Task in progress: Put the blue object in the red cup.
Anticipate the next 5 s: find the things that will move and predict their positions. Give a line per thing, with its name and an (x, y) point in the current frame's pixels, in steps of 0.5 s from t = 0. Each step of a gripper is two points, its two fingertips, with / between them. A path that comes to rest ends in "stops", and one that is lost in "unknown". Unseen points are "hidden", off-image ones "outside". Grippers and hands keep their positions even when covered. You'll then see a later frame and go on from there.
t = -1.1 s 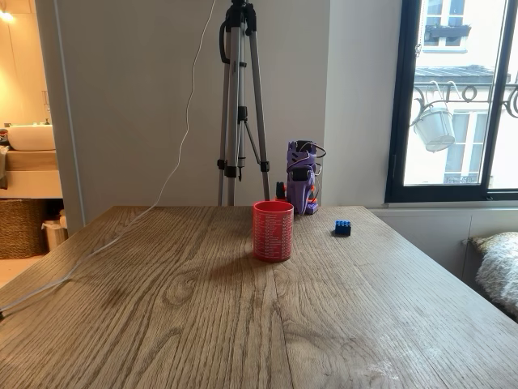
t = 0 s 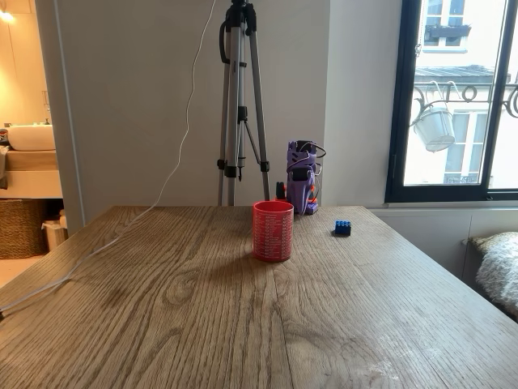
purple robot gripper: (300, 214)/(300, 212) (301, 214)/(301, 212) (301, 213)/(301, 212) (301, 213)/(301, 211) (317, 214)/(317, 212) (333, 215)/(332, 213) (349, 216)/(348, 214) (347, 216)/(347, 213) (346, 220)/(345, 215) (346, 229)/(343, 221) (345, 234)/(342, 225)

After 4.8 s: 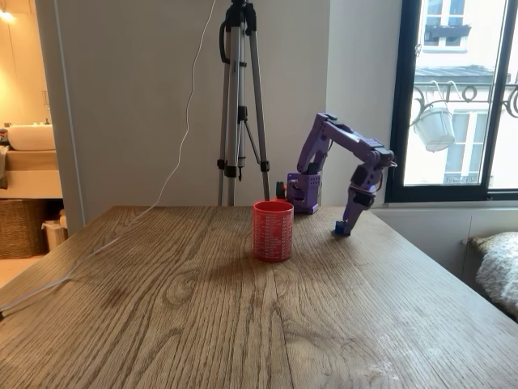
blue toy brick: (342, 229) (342, 228) (339, 218) (320, 174) (304, 143) (295, 166) (286, 188) (280, 202) hidden hidden hidden
purple robot gripper: (346, 234)/(342, 224) (345, 234)/(342, 226) (341, 223)/(338, 218) (323, 173)/(321, 175) (307, 137)/(305, 145) (298, 161)/(295, 165) (289, 186)/(286, 186) (283, 200)/(280, 197) (281, 198)/(280, 197) (279, 192)/(281, 196) (287, 198)/(289, 201)

